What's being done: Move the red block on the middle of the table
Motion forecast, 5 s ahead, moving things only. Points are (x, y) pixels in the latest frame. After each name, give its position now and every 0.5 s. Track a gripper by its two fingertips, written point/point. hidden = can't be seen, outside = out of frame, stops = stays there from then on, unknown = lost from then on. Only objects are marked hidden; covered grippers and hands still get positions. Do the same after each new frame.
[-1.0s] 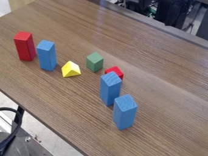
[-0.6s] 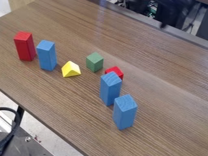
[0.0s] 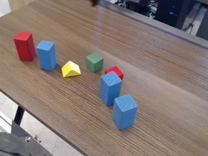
tall red block: (25, 46) (25, 46) (25, 46) (24, 46) (24, 46) (23, 45) (30, 39) (50, 25) (69, 10) (80, 14) (83, 23)
black robot gripper: (71, 0)/(94, 6) (26, 9)/(49, 14) (9, 14)/(30, 18) (8, 21)/(28, 24) (9, 27)/(27, 31) (10, 33)/(27, 38) (19, 32)/(34, 36) (39, 19)/(53, 21) (59, 5)/(72, 7) (71, 7)/(83, 11) (74, 14)/(86, 22)

